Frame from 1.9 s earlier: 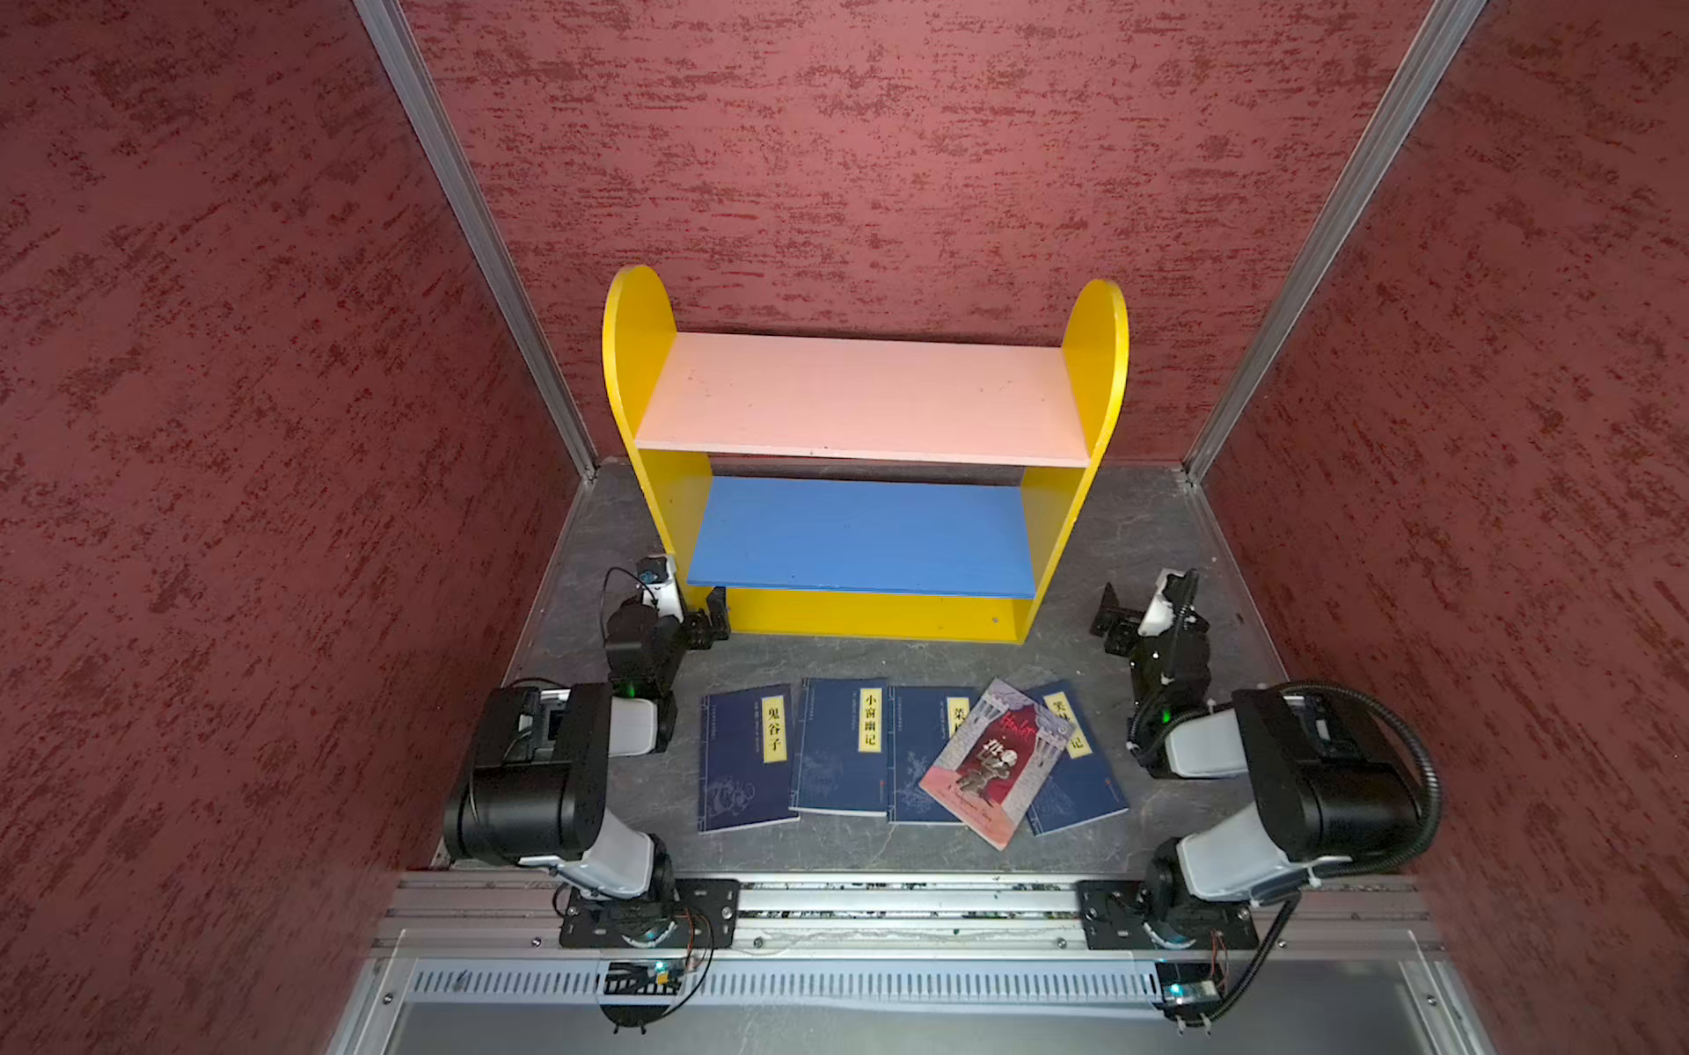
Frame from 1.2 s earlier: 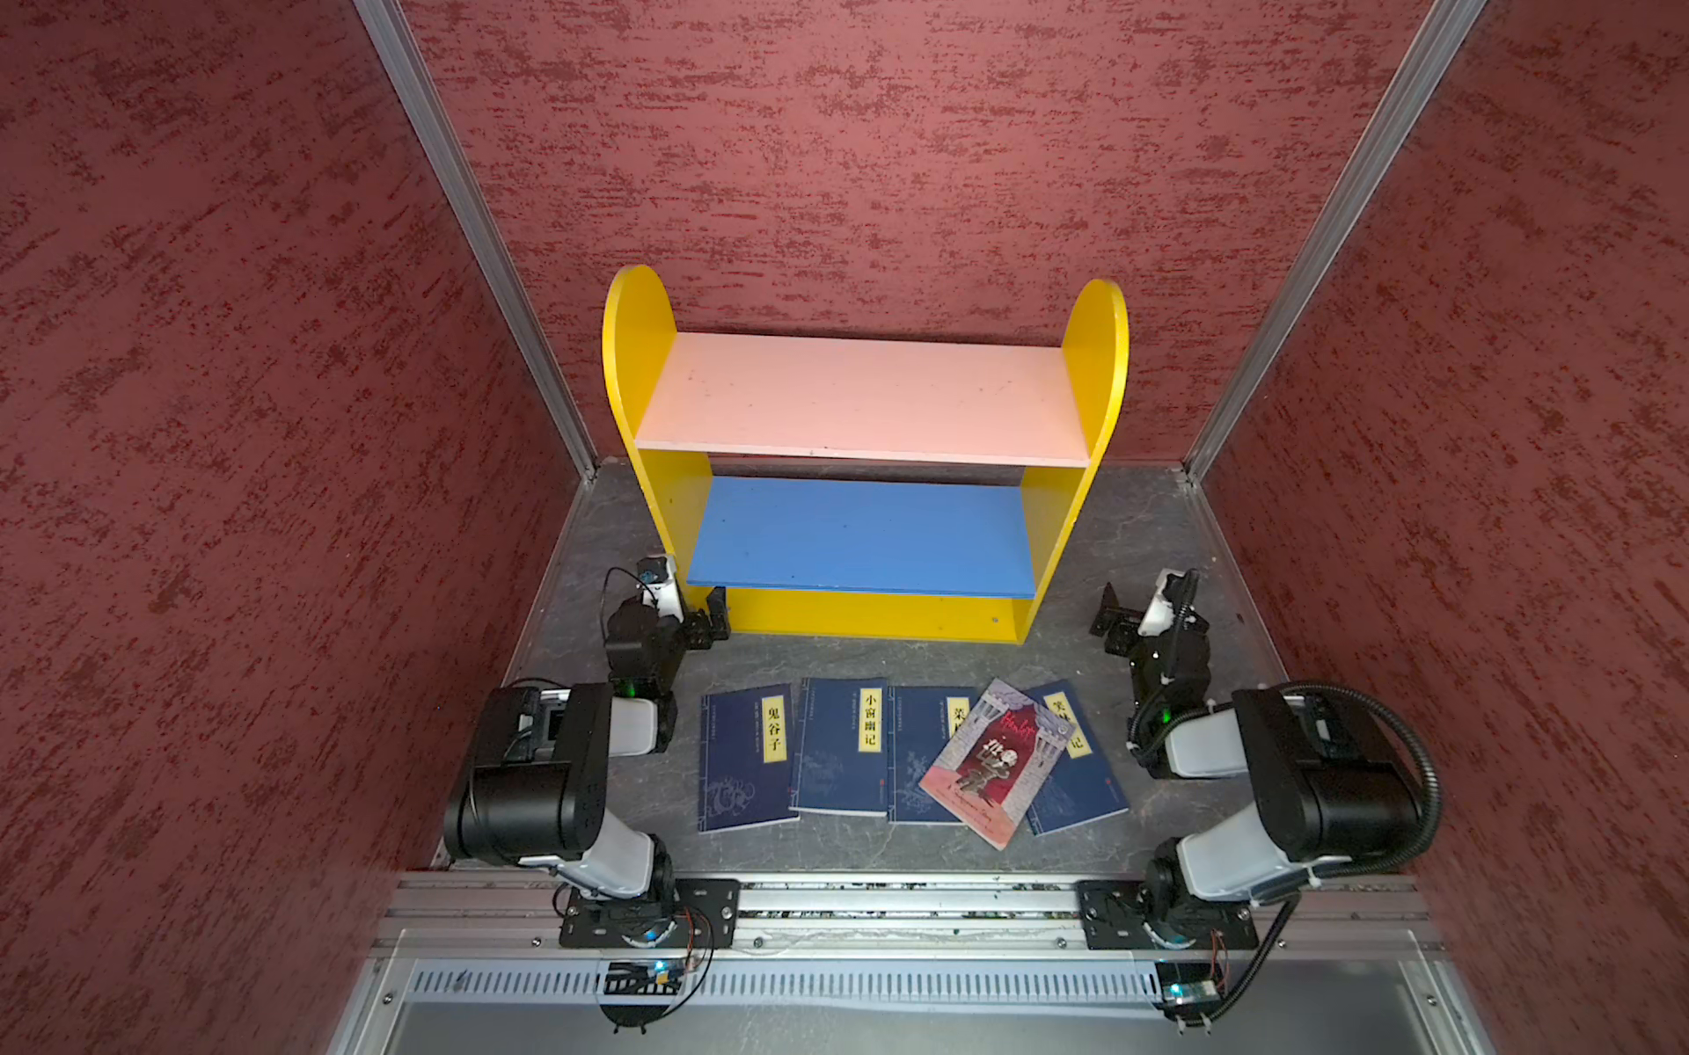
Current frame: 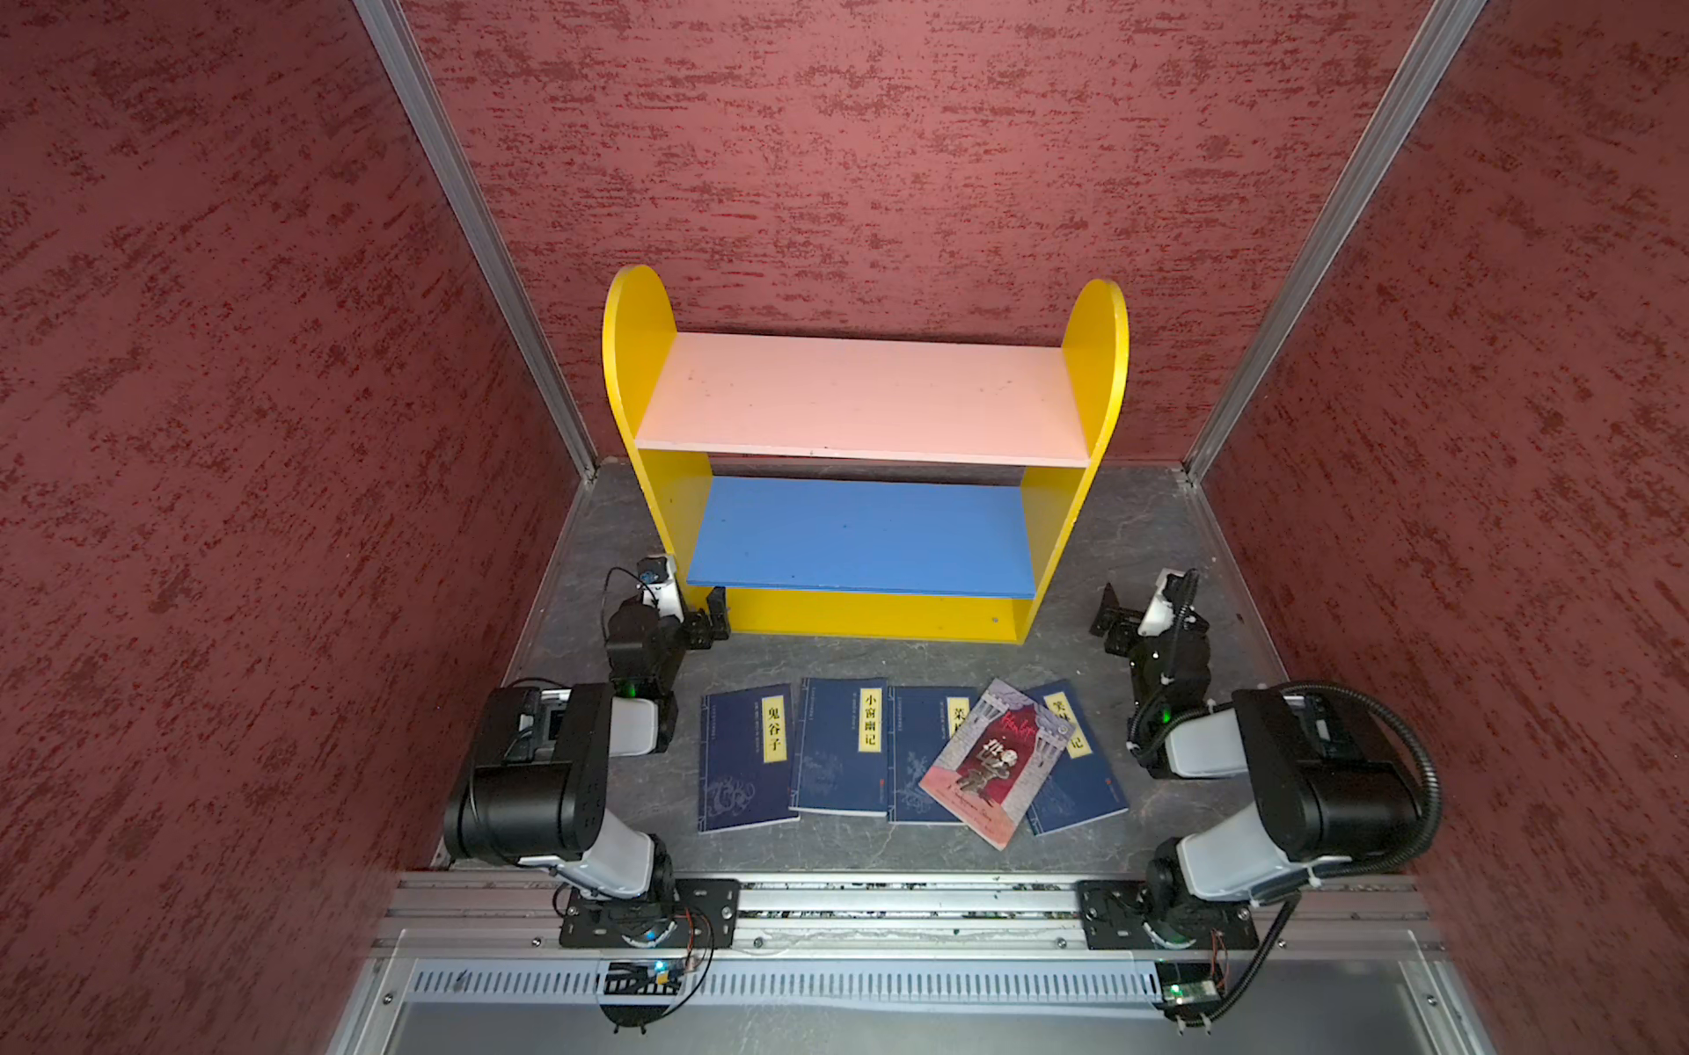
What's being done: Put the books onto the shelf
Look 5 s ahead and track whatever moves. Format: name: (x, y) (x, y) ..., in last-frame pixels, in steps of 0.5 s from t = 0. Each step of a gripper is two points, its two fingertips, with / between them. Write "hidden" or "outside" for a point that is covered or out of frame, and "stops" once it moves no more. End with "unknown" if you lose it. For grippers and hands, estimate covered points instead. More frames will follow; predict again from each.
robot's left gripper: (662, 587)/(722, 584) (664, 587)/(726, 586) (675, 589)/(739, 601) (723, 635)/(779, 664) (802, 680)/(851, 715) (872, 697)/(921, 729) (900, 698)/(944, 729) (905, 714)/(950, 737) (914, 737)/(959, 752) (932, 749)/(971, 760) (945, 756)/(971, 759)
robot's right gripper: (1109, 587)/(1172, 600) (1112, 587)/(1174, 601) (1118, 587)/(1181, 604) (1152, 535)/(1214, 566) (1087, 635)/(1133, 679) (1037, 716)/(1075, 766) (1036, 737)/(1073, 785) (1026, 727)/(1062, 772) (1001, 717)/(1037, 755) stops

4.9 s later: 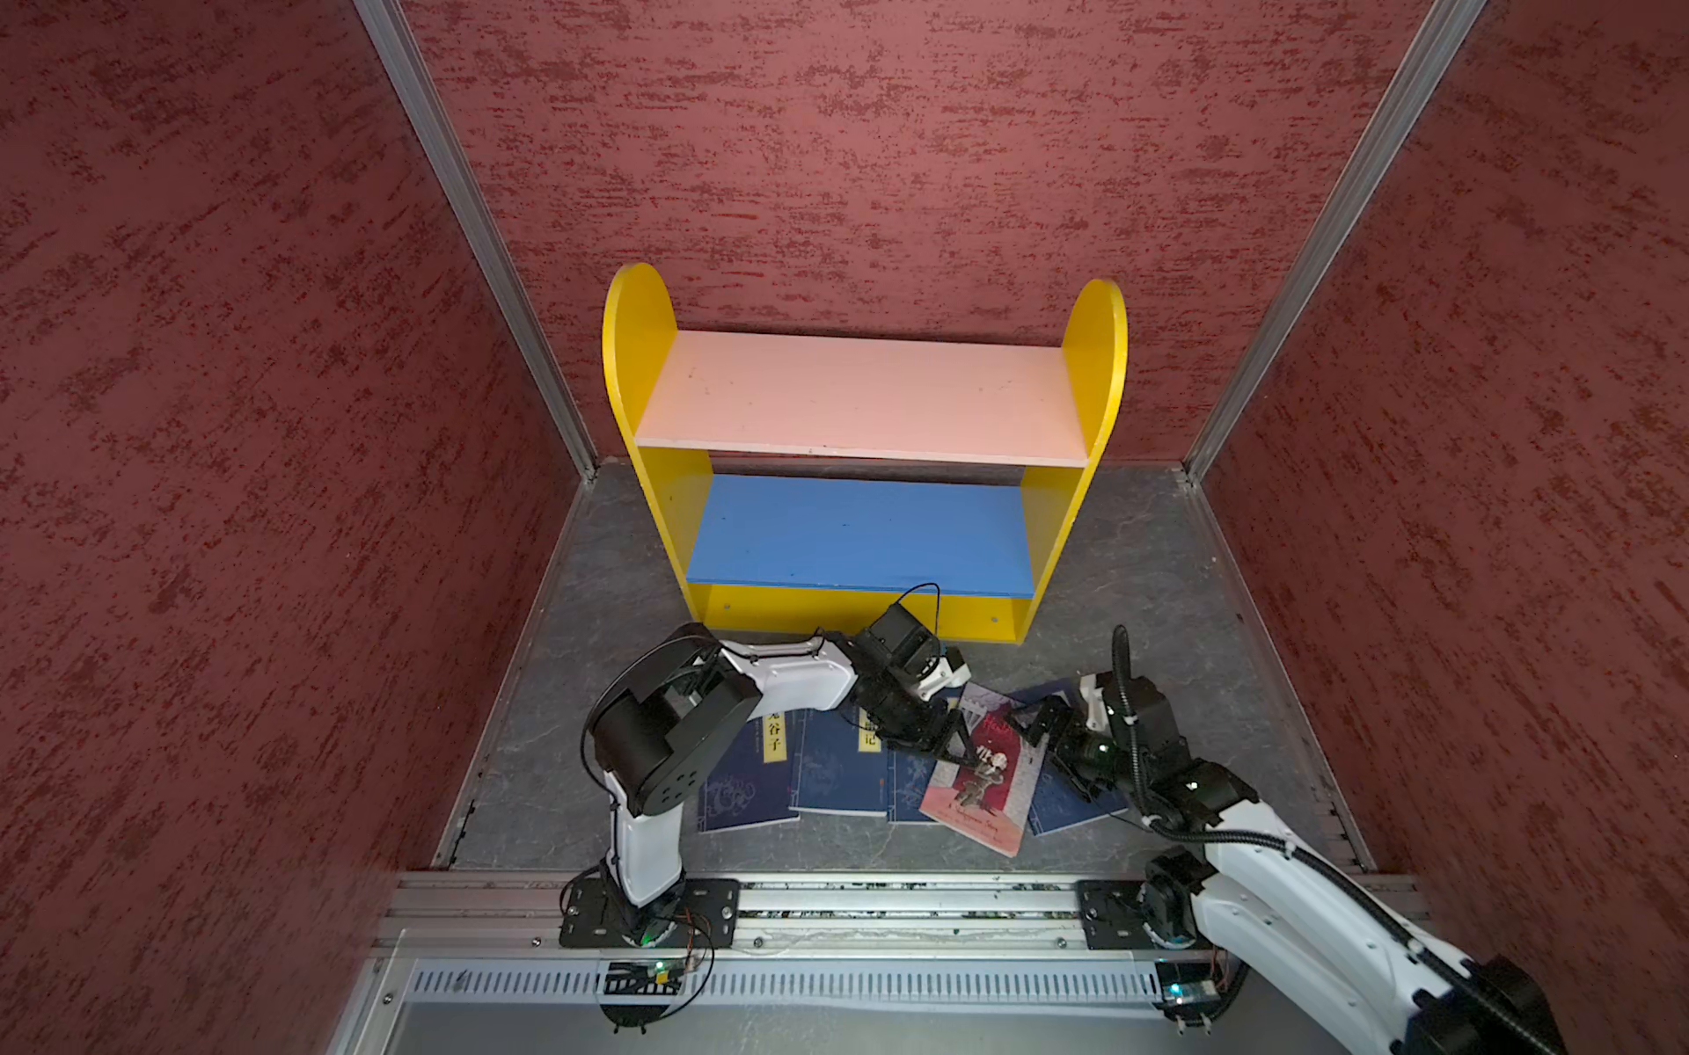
pink illustrated book: (987, 768) (990, 765) (993, 762) (995, 760) (997, 740) (962, 593) (896, 404) (819, 341) (797, 332) (801, 344) (802, 346)
robot's left gripper: (944, 758)/(975, 763) (947, 747)/(964, 747) (951, 752)/(968, 751) (970, 741)/(971, 741) (965, 718)/(967, 719) (958, 637)/(960, 638) (853, 410)/(855, 410) (762, 357)/(763, 356) (765, 363)/(765, 360) (766, 369)/(765, 367) (771, 380)/(771, 377)
robot's right gripper: (1004, 720)/(1038, 759) (1005, 720)/(1038, 759) (1005, 718)/(1037, 757) (1004, 717)/(1036, 756) (1044, 660)/(1073, 696) (1106, 609)/(1124, 639) (1044, 485)/(1062, 510) (869, 463)/(899, 478) (812, 443)/(834, 456) (812, 425)/(824, 434) (819, 422)/(819, 422)

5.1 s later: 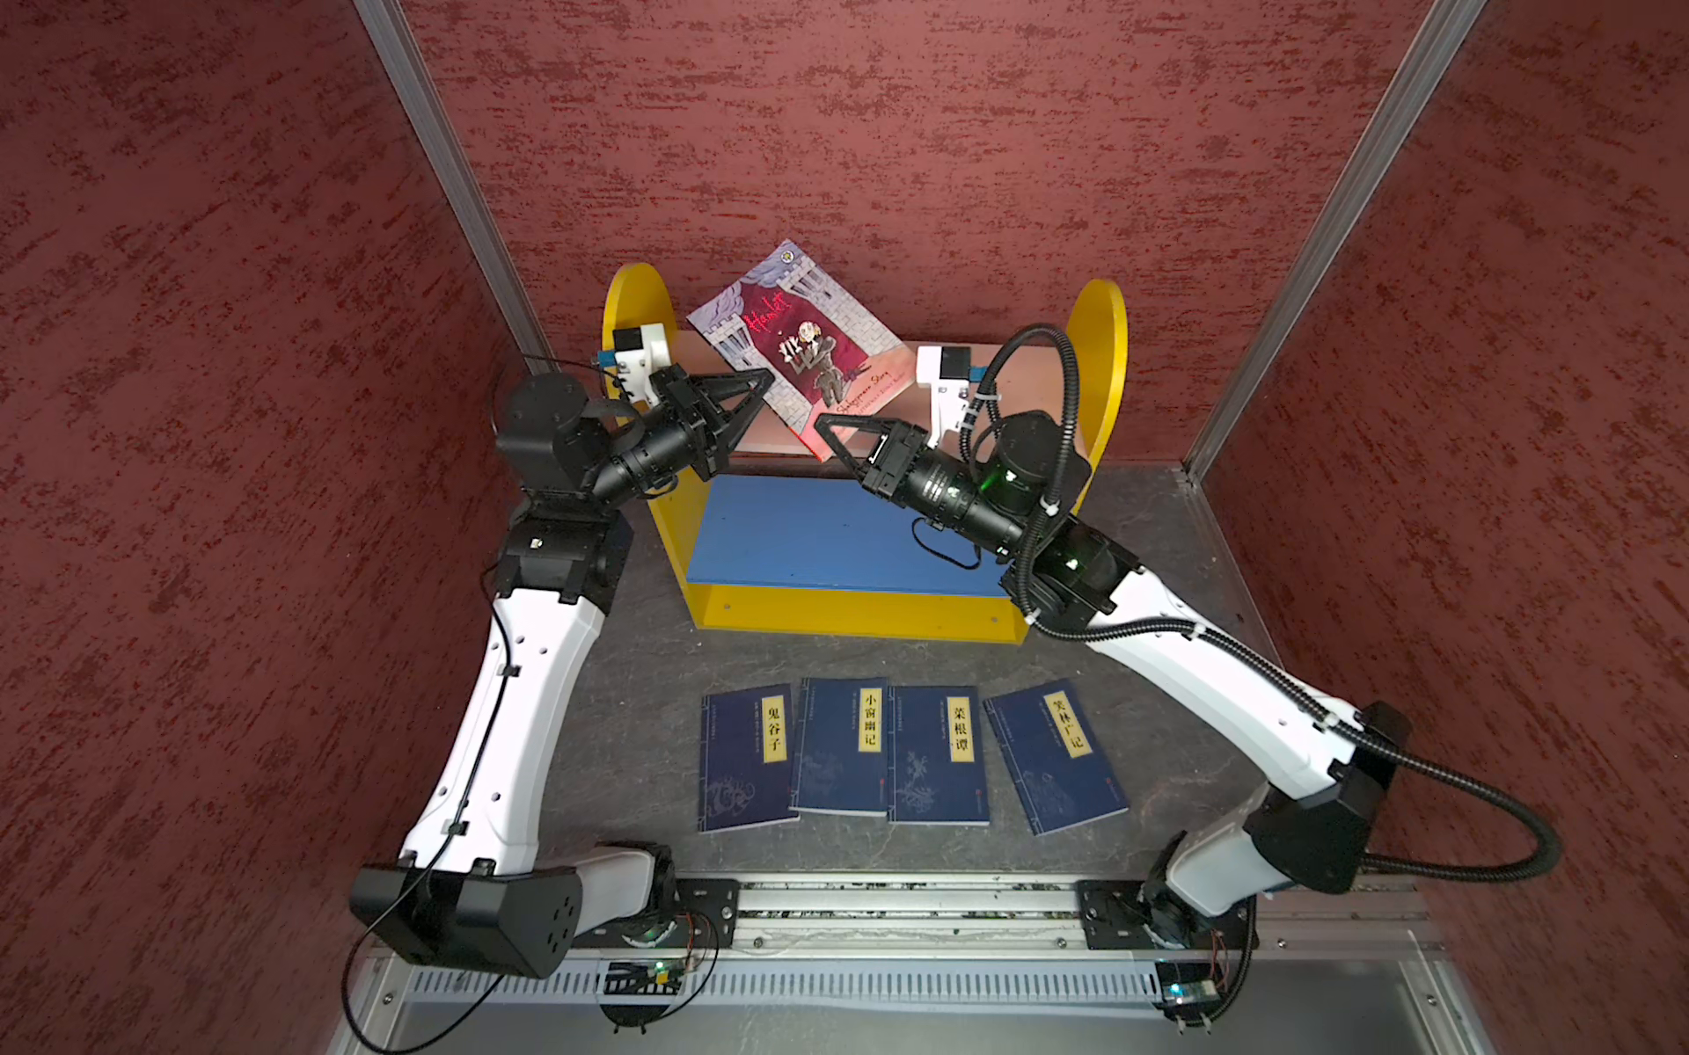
pink illustrated book: (802, 346) (803, 337) (826, 337) (814, 348) (802, 359) (808, 372) (810, 361) (805, 367) (796, 377) (784, 377) (752, 382)
robot's left gripper: (771, 380)/(771, 378) (759, 398)/(772, 389) (730, 403)/(765, 429) (766, 412)/(785, 441) (772, 407)/(785, 425) (768, 402)/(780, 419) (763, 417)/(776, 439) (769, 413)/(777, 427) (772, 419)/(775, 425) (760, 411)/(761, 413) (744, 415)/(745, 417)
robot's right gripper: (819, 421)/(820, 422) (832, 417)/(832, 418) (851, 413)/(852, 414) (837, 410)/(837, 411) (840, 431)/(841, 431) (845, 439)/(845, 440) (854, 430)/(855, 431) (853, 436)/(853, 437) (847, 445)/(847, 445) (853, 423)/(864, 441) (899, 389)/(916, 407)

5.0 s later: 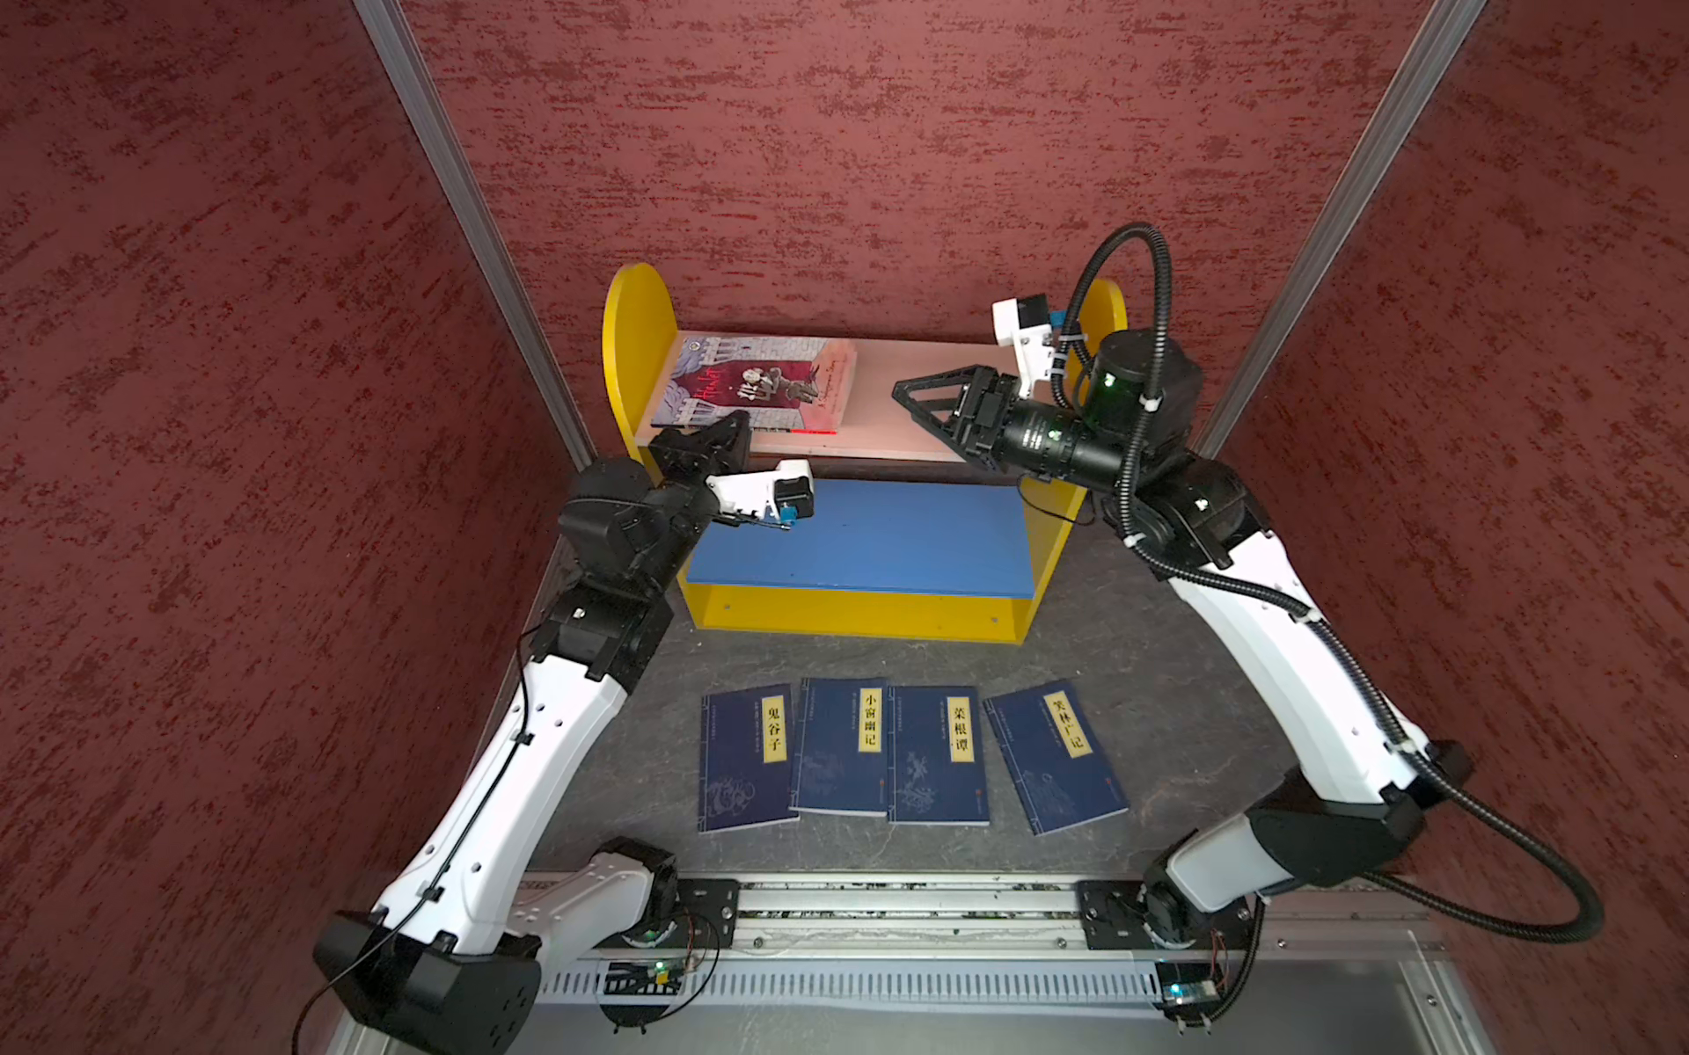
robot's left gripper: (744, 415)/(745, 417) (746, 422)/(746, 425) (740, 406)/(746, 426) (724, 384)/(741, 437) (719, 366)/(742, 438) (715, 359)/(746, 437) (723, 392)/(755, 470) (710, 409)/(748, 486) (690, 421)/(753, 490) (696, 427)/(763, 484) (699, 426)/(766, 481)
robot's right gripper: (899, 389)/(916, 407) (901, 392)/(920, 407) (900, 396)/(919, 411) (899, 397)/(919, 412) (896, 400)/(916, 415) (890, 409)/(907, 424) (835, 436)/(848, 447) (817, 423)/(830, 434) (814, 411)/(829, 423) stops

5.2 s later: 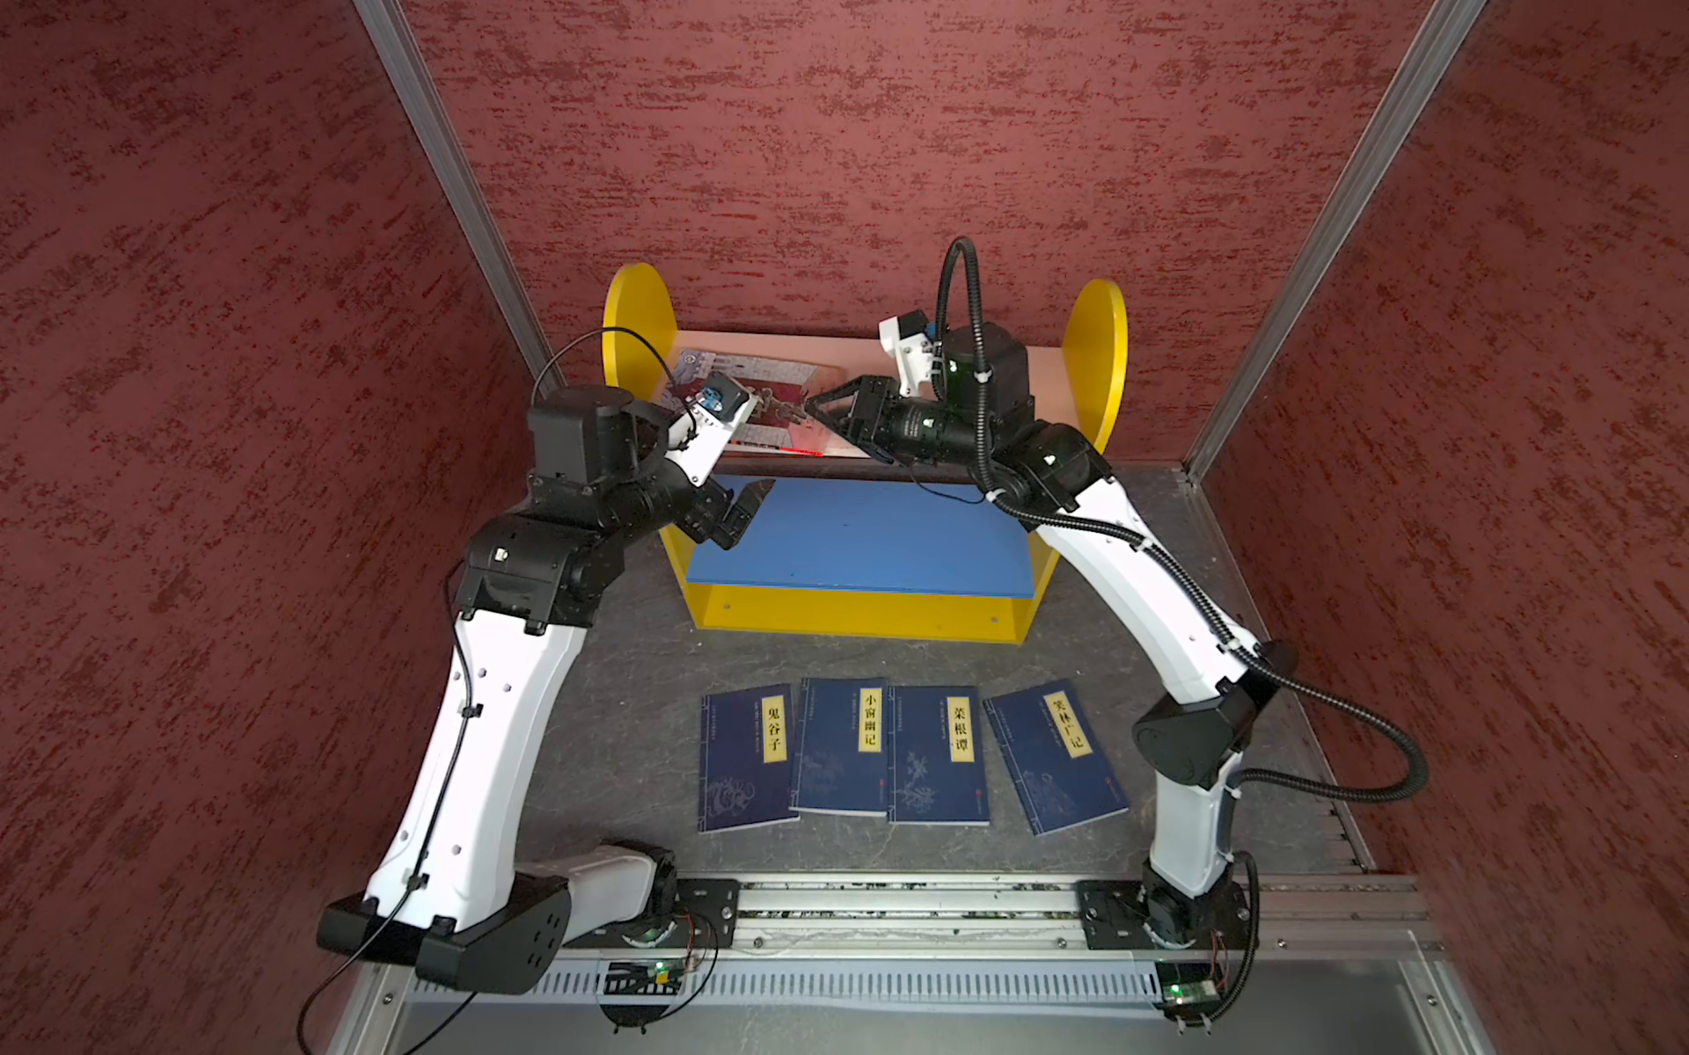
robot's left gripper: (701, 426)/(768, 482) (703, 419)/(770, 476) (705, 418)/(773, 473) (710, 415)/(777, 469) (712, 410)/(779, 462) (713, 407)/(780, 457) (717, 410)/(784, 457) (718, 401)/(786, 445) (719, 401)/(787, 444) (710, 436)/(785, 491) (768, 644)/(822, 673)
robot's right gripper: (811, 404)/(829, 416) (822, 396)/(840, 408) (816, 398)/(835, 411) (814, 406)/(833, 420) (805, 403)/(823, 417) (804, 400)/(824, 415) (827, 378)/(849, 394) (829, 381)/(851, 397) (830, 388)/(852, 403) (854, 480)/(881, 482) (934, 686)/(958, 685)

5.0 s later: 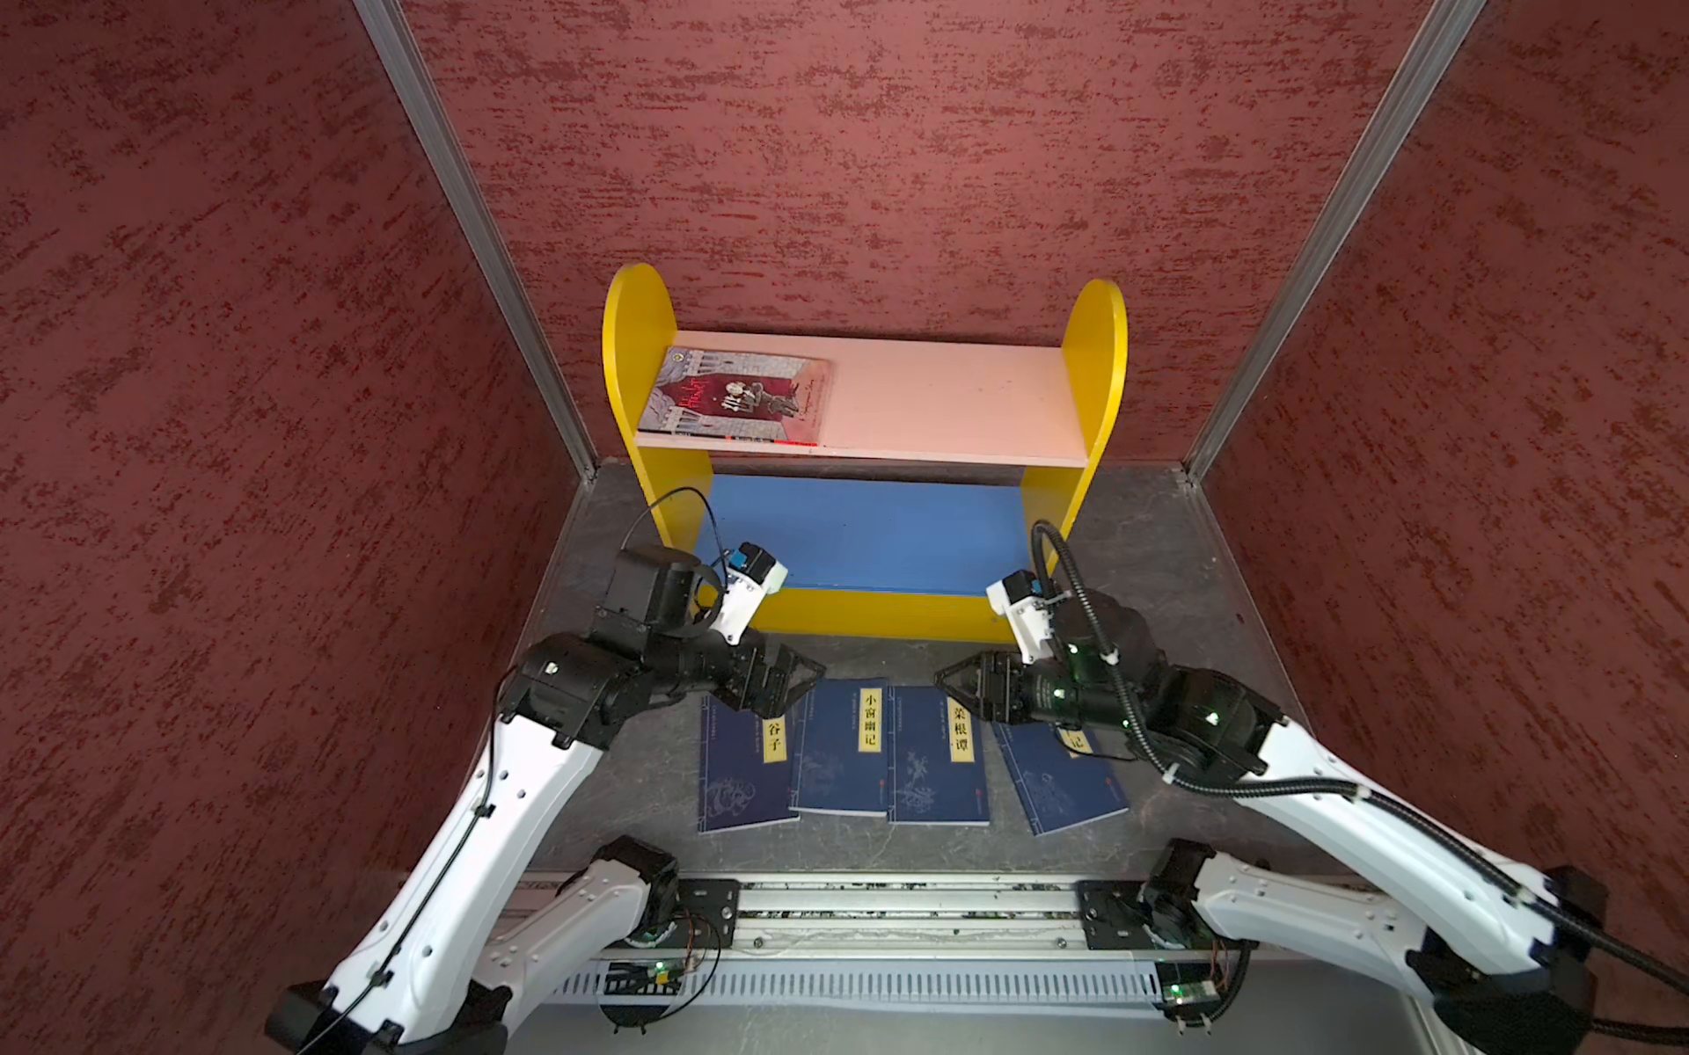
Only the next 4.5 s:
blue book with yellow label: (842, 746) (842, 746) (842, 746) (846, 745) (851, 744) (861, 742) (875, 740) (883, 728) (880, 702) (847, 617)
blue book with yellow label: (937, 754) (937, 754) (937, 754) (941, 753) (946, 752) (955, 750) (967, 748) stops
robot's left gripper: (768, 643)/(822, 673) (780, 692)/(833, 681) (771, 741)/(819, 711) (793, 743)/(838, 719) (804, 749)/(845, 730) (823, 747)/(838, 739) (840, 743)/(854, 737) (855, 739)/(858, 738) (854, 725)/(858, 725) (819, 629)/(822, 628)
robot's right gripper: (934, 686)/(958, 685) (919, 725)/(945, 731) (902, 713)/(926, 722) (895, 724)/(919, 733) (891, 732)/(915, 741) (892, 732)/(916, 741) (885, 730)/(909, 740) (885, 726)/(910, 737) (913, 684)/(936, 695) (924, 667)/(941, 678)

